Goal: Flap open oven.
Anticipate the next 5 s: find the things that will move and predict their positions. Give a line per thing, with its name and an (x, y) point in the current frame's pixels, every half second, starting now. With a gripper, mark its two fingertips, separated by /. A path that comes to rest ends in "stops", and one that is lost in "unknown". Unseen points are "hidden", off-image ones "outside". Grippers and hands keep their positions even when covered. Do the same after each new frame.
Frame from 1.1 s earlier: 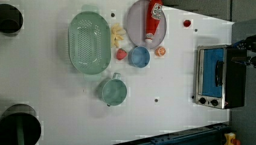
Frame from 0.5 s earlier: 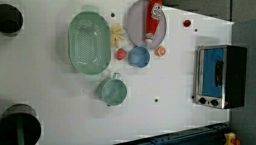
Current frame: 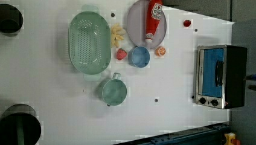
blue toaster oven door: (212, 73) (212, 73) (212, 73) (212, 73) (212, 73) (212, 73) (211, 73) (211, 73) (206, 73) (199, 72) (192, 72)
robot gripper: (248, 87)/(244, 79) (237, 88)/(235, 85) (230, 83)/(229, 81) (234, 80)/(234, 78) (231, 80)/(231, 79) (223, 80)/(223, 78) (219, 78)/(219, 76) (217, 76)/(217, 74) (204, 73)/(204, 71) (191, 72)/(191, 70) (180, 73)/(180, 72)

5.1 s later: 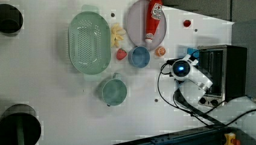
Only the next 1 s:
robot gripper: (177, 74)/(177, 72) (173, 73)/(173, 71) (182, 69)/(182, 67)

